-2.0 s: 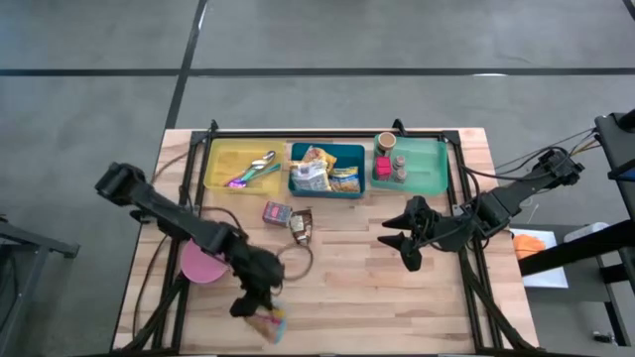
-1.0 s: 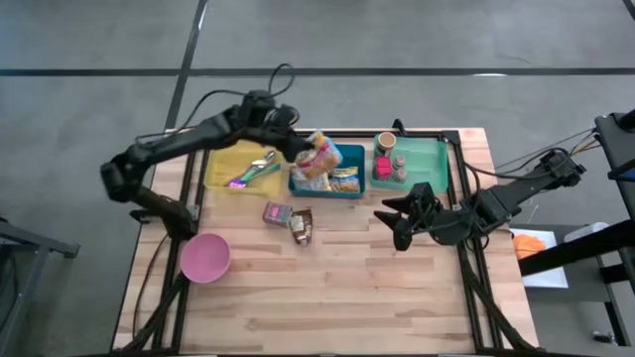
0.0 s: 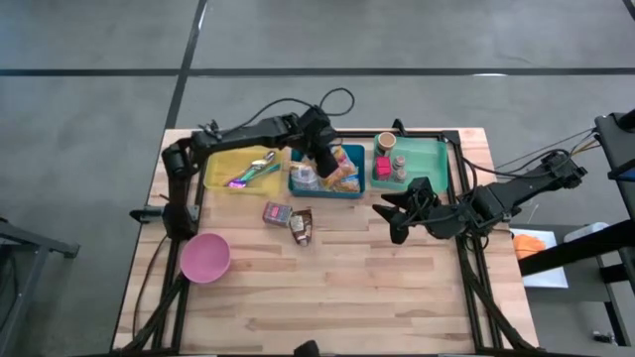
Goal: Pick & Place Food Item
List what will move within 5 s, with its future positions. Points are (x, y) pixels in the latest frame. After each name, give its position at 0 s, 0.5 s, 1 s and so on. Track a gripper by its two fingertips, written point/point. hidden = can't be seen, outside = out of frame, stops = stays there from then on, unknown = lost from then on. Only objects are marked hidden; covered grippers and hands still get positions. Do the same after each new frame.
colorful snack bag: (336, 166) (333, 175) stops
brown food packet: (302, 227) (302, 227) (302, 227) (302, 227) (302, 227) (302, 227) (302, 227) (302, 227) (302, 227) (301, 230) (293, 257)
robot's left gripper: (332, 156)/(332, 156) (327, 166)/(327, 166) (327, 166)/(328, 166) (327, 166)/(328, 167) (324, 168)/(328, 174) (322, 157)/(333, 169) (307, 173)/(314, 183) (295, 219)/(297, 221) (303, 223)/(303, 224) (306, 237)/(306, 237) (288, 269)/(289, 269)
robot's right gripper: (374, 206)/(381, 197) (373, 209)/(380, 200) (373, 209)/(381, 200) (373, 211)/(380, 201) (373, 211)/(380, 202) (373, 213)/(380, 203) (371, 217)/(378, 207) (362, 226)/(369, 216) (357, 231)/(363, 221) (359, 227)/(364, 216) (359, 226)/(365, 215)

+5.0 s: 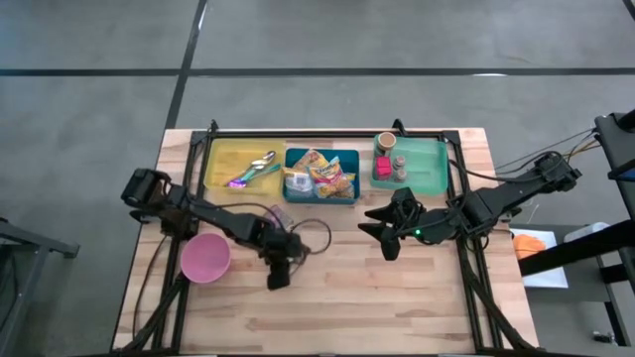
brown food packet: (293, 257) (293, 264) (292, 264) (292, 265) (292, 265) (291, 265) (290, 265) (291, 267) (300, 277) (307, 285) (305, 285)
robot's left gripper: (288, 269)/(289, 269) (287, 263)/(288, 267) (278, 262)/(286, 272) (275, 262)/(285, 273) (276, 264)/(286, 274) (278, 273)/(288, 284) (279, 277)/(282, 280) (288, 282)/(289, 284) (307, 288)/(307, 289) (308, 291)/(307, 292) (304, 293)/(303, 294)
robot's right gripper: (359, 226)/(365, 215) (359, 228)/(365, 217) (360, 230)/(365, 219) (360, 230)/(365, 219) (360, 231)/(365, 219) (360, 231)/(365, 219) (360, 232)/(365, 219) (362, 244)/(364, 229) (351, 271)/(345, 251) (332, 282)/(324, 263) (326, 282)/(318, 264)

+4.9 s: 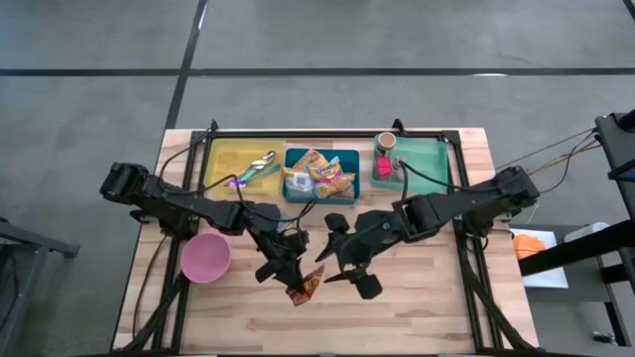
brown food packet: (305, 286) (306, 284) (305, 285) (305, 284) (314, 273) (333, 247) (362, 208) (394, 175) hidden hidden hidden
robot's left gripper: (305, 292)/(304, 294) (305, 290)/(304, 291) (305, 288)/(304, 289) (309, 285)/(305, 288) (311, 281)/(305, 286) (310, 260)/(308, 266) (295, 219)/(304, 221) (296, 222)/(306, 216) (297, 218)/(306, 212) stops
robot's right gripper: (326, 284)/(318, 265) (322, 283)/(314, 265) (319, 276)/(318, 274) (320, 275)/(320, 275) (324, 265)/(324, 265) (343, 250)/(343, 250) (372, 206)/(372, 206) (393, 177)/(393, 177) (417, 160)/(417, 160) (423, 145)/(423, 145) (419, 140)/(419, 140)

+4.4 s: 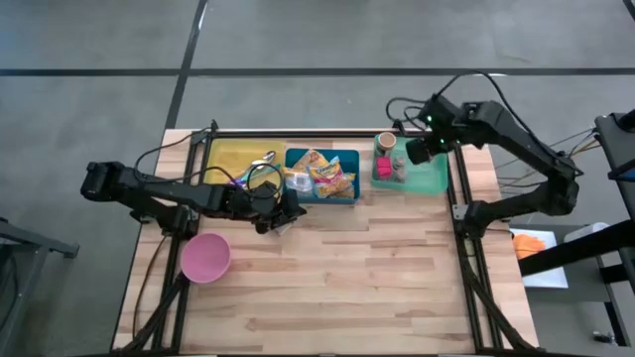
robot's right gripper: (428, 147)/(428, 147) (419, 141)/(419, 141) (413, 143)/(413, 143) (410, 152)/(410, 152) (408, 150)/(408, 150) (402, 152)/(411, 151) (409, 149)/(423, 146) (414, 156)/(427, 153) (398, 206)/(398, 195) (403, 210)/(402, 201) (410, 227)/(403, 210)

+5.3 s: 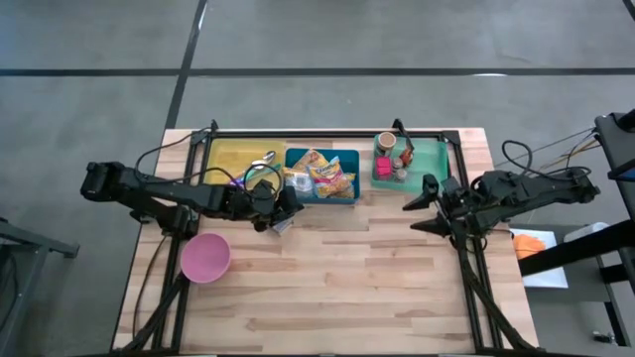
robot's left gripper: (294, 213)/(304, 207) (296, 214)/(304, 202) (285, 212)/(293, 200) (279, 213)/(290, 202) (274, 217)/(286, 206) (269, 224)/(284, 209) (271, 230)/(288, 213) (270, 230)/(286, 213) (273, 233)/(288, 216) (276, 234)/(291, 217) (275, 232)/(287, 220)

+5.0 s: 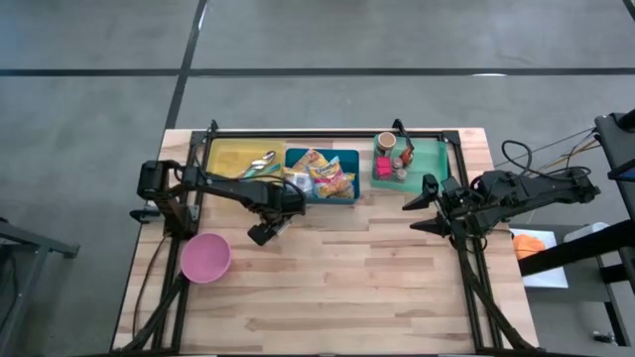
pink and gray spice tin: (278, 219) (280, 221) (285, 222) (290, 223) (308, 225) (310, 224) (314, 230) (319, 231) (323, 237) (325, 251) (322, 264)
robot's left gripper: (275, 232)/(287, 220) (276, 231)/(291, 221) (281, 230)/(296, 222) (285, 231)/(301, 225) (304, 233)/(319, 229) (307, 233)/(322, 230) (312, 241)/(326, 240) (315, 240)/(328, 241) (320, 242)/(331, 247) (330, 256)/(333, 265) (319, 275)/(317, 281)

